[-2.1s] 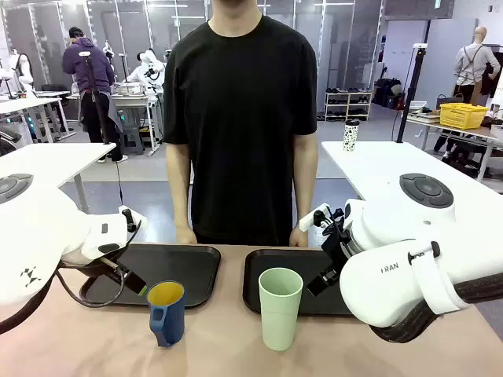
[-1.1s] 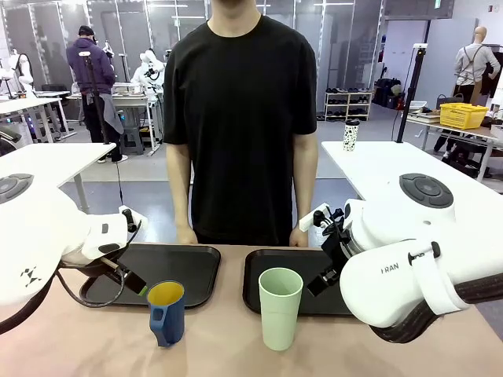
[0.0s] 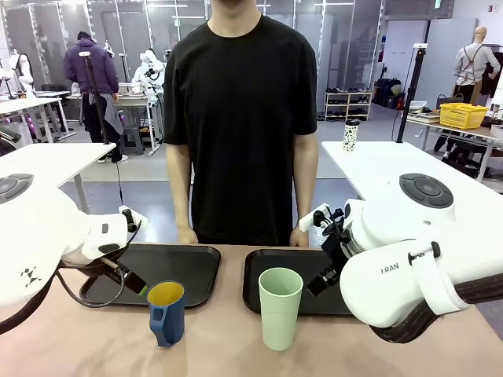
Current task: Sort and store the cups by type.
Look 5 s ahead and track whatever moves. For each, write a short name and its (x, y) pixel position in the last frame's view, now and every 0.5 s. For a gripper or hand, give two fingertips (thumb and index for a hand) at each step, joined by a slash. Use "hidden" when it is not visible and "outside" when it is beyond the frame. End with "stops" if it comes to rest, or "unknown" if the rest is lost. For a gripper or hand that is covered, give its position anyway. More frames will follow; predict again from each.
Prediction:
hand on the right: (292, 248)/(299, 256) (291, 248)/(298, 256) (290, 248)/(297, 256) (289, 248)/(296, 256) (289, 248)/(296, 256) (288, 248)/(295, 255) (285, 247)/(293, 254) (286, 247)/(294, 254) (272, 224)/(285, 242) (257, 200)/(275, 229) (256, 206)/(276, 235)
robot's left gripper: (142, 291)/(117, 273) (145, 288)/(121, 270) (150, 262)/(125, 243) (149, 258)/(124, 238) (144, 259)/(119, 241) (119, 235)/(91, 226) (103, 232)/(74, 226) stops
robot's right gripper: (339, 271)/(313, 290) (343, 263)/(316, 282) (358, 231)/(324, 249) (361, 230)/(325, 248) (366, 230)/(331, 246) (409, 227)/(372, 233) (424, 221)/(387, 223) (419, 223)/(383, 224) stops

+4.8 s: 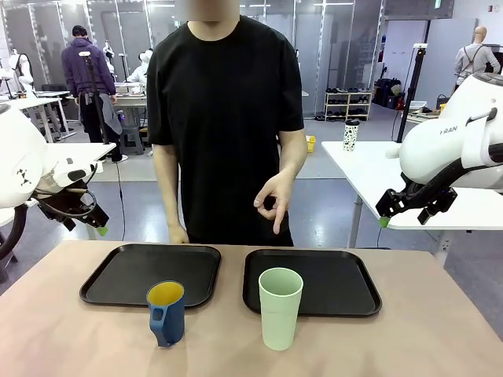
robot's right gripper: (420, 223)/(384, 224) (420, 223)/(384, 224) (420, 223)/(384, 224) (417, 207)/(389, 219) (410, 208)/(405, 232) (400, 219)/(408, 247) (400, 219)/(408, 247) (364, 251)/(380, 279) (336, 286)/(354, 314) (315, 288)/(326, 313) (308, 296)/(314, 319)

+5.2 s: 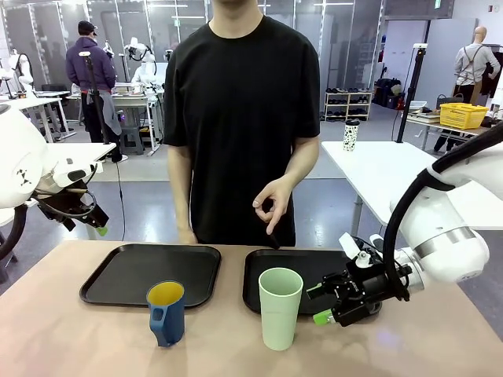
light green tumbler: (280, 308) (280, 308) (280, 308) (280, 308) (276, 309) (276, 309) (274, 309) (274, 303) (279, 290) (290, 271) (292, 269)
hand on the right: (254, 206)/(268, 233) (254, 207)/(268, 235) (252, 207)/(266, 235) (251, 207)/(264, 236) (249, 207)/(262, 237) (250, 208)/(264, 237) (251, 208)/(266, 237) (253, 211)/(265, 234) (265, 223)/(272, 234) (292, 242)/(297, 251) (288, 239)/(294, 248)
robot's right gripper: (308, 297)/(314, 319) (303, 295)/(310, 318) (290, 298)/(299, 323) (285, 301)/(295, 326) (276, 302)/(287, 327) (267, 306)/(277, 331) (260, 310)/(269, 333) (259, 309)/(264, 327) (263, 290)/(270, 312) (277, 269)/(284, 292) (277, 270)/(284, 292)

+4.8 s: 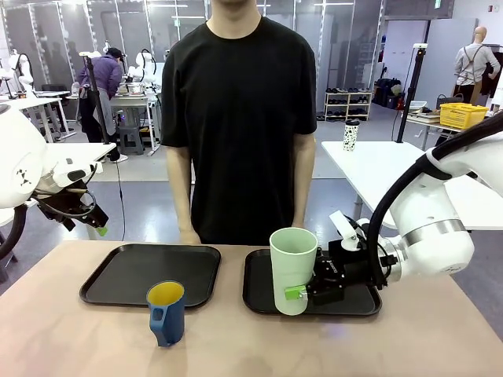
light green tumbler: (292, 269) (292, 269) (292, 269) (292, 269) (292, 269) (302, 256) (317, 232) (321, 215) (321, 213) (317, 230) (312, 253)
hand on the right: (291, 241)/(296, 251) (284, 235)/(290, 243) (263, 196)/(277, 225) (261, 202)/(278, 229) (260, 207)/(275, 233) (258, 208)/(272, 236) stops
robot's right gripper: (277, 270)/(284, 292) (277, 270)/(284, 292) (277, 270)/(284, 292) (277, 270)/(284, 292) (277, 270)/(284, 292) (278, 270)/(285, 292) (303, 236)/(307, 255) (309, 213)/(310, 227) (309, 213)/(309, 227) (305, 233)/(306, 246) (301, 253)/(302, 267)

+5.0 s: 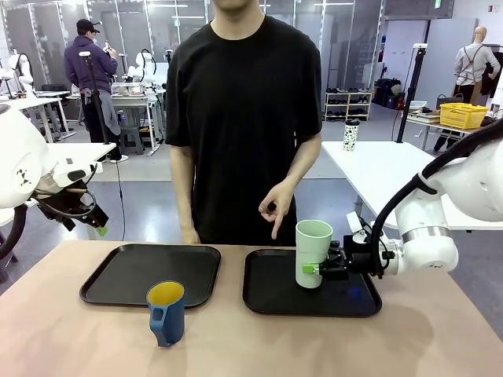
hand on the left: (199, 249)/(193, 257) (199, 249)/(193, 257) (199, 249)/(193, 257) (198, 249)/(192, 257) (199, 249)/(192, 257) (200, 249)/(193, 257) (201, 248)/(194, 256) (199, 232)/(189, 238) (198, 211)/(180, 225) (201, 218)/(180, 249) (202, 222)/(181, 252)
hand on the right: (260, 210)/(273, 239) (261, 210)/(274, 239) (276, 236)/(284, 245) (291, 244)/(298, 251) (296, 246)/(303, 253) (297, 246)/(304, 254) (297, 246)/(304, 254) (297, 246)/(304, 253) (295, 245)/(301, 250) (290, 242)/(297, 246) (289, 241)/(295, 245)
robot's right gripper: (301, 253)/(302, 267) (301, 258)/(302, 274) (304, 259)/(305, 275) (316, 260)/(317, 275) (342, 255)/(343, 269) (376, 247)/(378, 263) (381, 248)/(383, 264) (380, 248)/(382, 264) (380, 248)/(382, 264) (385, 251)/(388, 268) (404, 262)/(412, 289)

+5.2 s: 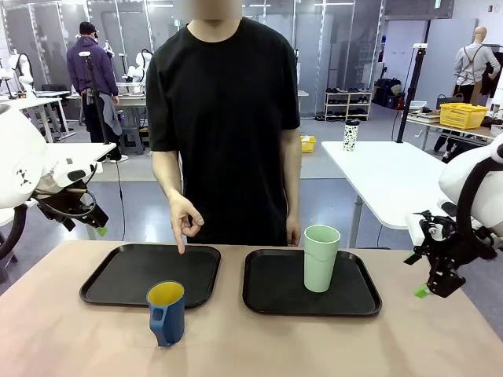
hand on the right: (288, 241)/(295, 245) (296, 243)/(301, 248) (298, 245)/(304, 251) stops
robot's left gripper: (103, 233)/(74, 227) (103, 233)/(75, 227) (90, 255)/(80, 233) (86, 260)/(82, 236) (108, 270)/(108, 245) (94, 307)/(113, 278) (97, 320)/(118, 290) (97, 320)/(118, 291) (119, 326)/(139, 296) (115, 319)/(135, 290) (116, 311)/(137, 285)

